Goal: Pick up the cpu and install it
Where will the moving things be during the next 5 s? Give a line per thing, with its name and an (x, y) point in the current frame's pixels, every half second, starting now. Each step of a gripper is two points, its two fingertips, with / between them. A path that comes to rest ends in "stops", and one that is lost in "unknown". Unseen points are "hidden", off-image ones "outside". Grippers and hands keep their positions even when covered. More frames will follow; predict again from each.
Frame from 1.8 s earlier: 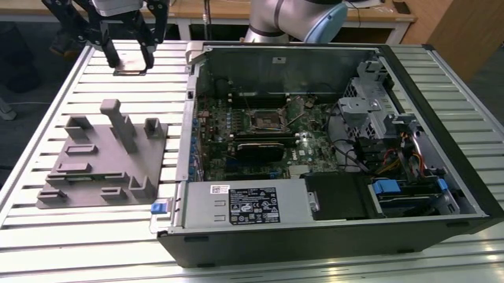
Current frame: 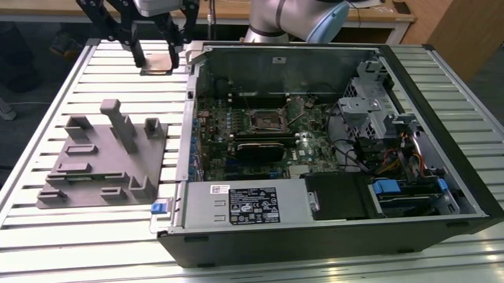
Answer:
silver square CPU chip: (157, 63) (165, 62) (174, 61) (183, 60) (192, 59) (200, 59) (208, 58) (216, 57) (226, 55) (236, 53) (244, 52)
gripper: (176, 70)/(146, 70) (183, 70)/(153, 70) (191, 70)/(162, 69) (200, 69)/(171, 68) (208, 66)/(179, 65) (217, 65)/(189, 64) (224, 65)/(196, 64) (231, 64)/(203, 64) (242, 63)/(214, 63) (250, 61)/(223, 60) (257, 58)/(231, 57)

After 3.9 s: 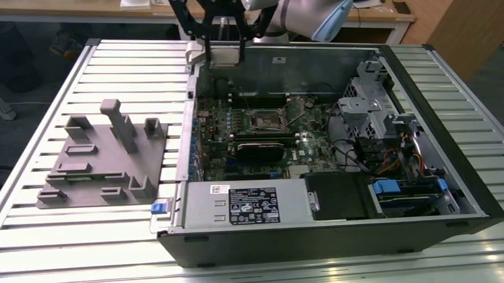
silver square CPU chip: (224, 56) (234, 54) (243, 52) (251, 51) (259, 50) (267, 48) (273, 47) stops
gripper: (239, 64)/(212, 63) (249, 61)/(222, 61) (256, 59)/(229, 58) (265, 57)/(239, 56) (274, 56)/(249, 55) (282, 54)/(256, 53) (285, 53)/(261, 53) stops

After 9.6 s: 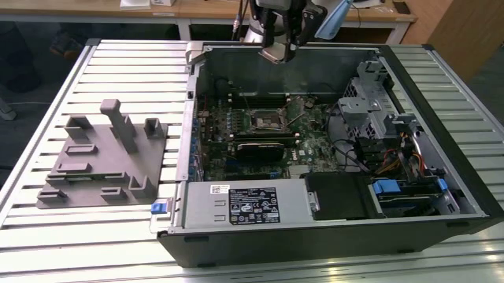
silver square CPU chip: (276, 53) (276, 53) (276, 53) (276, 53) (276, 55) (276, 57) (276, 60) (276, 62) (276, 65) (276, 68) (276, 71)
gripper: (287, 63)/(269, 52) (287, 64)/(270, 51) (286, 64)/(270, 51) (286, 64)/(271, 51) (285, 65)/(272, 52) (285, 66)/(271, 53) (283, 70)/(271, 56) (282, 74)/(272, 60) (281, 77)/(273, 63) (280, 81)/(274, 66) (279, 84)/(275, 69)

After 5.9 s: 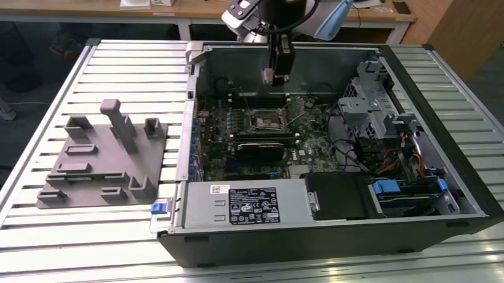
silver square CPU chip: (275, 76) (275, 78) (275, 79) (275, 80) (274, 81) (274, 81) (274, 83) (274, 86) (273, 88) stops
gripper: (277, 88)/(274, 73) (277, 90)/(274, 76) (277, 92)/(273, 77) (276, 92)/(273, 78) (276, 93)/(273, 78) (276, 94)/(273, 79) (276, 96)/(273, 81) (275, 99)/(272, 85) (275, 101)/(272, 86) stops

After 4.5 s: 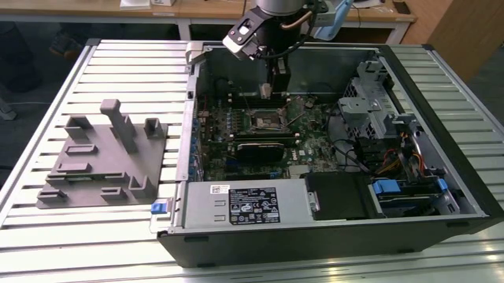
silver square CPU chip: (273, 90) (273, 91) (273, 91) (273, 92) (273, 93) (272, 93) (272, 94) (272, 95) (272, 97) stops
gripper: (275, 102)/(272, 87) (274, 103)/(272, 89) (274, 104)/(272, 89) (274, 104)/(272, 89) (274, 104)/(272, 90) (274, 105)/(271, 90) (274, 105)/(271, 90) (274, 106)/(271, 91) (274, 109)/(271, 94) (273, 111)/(270, 97) (273, 113)/(270, 99)

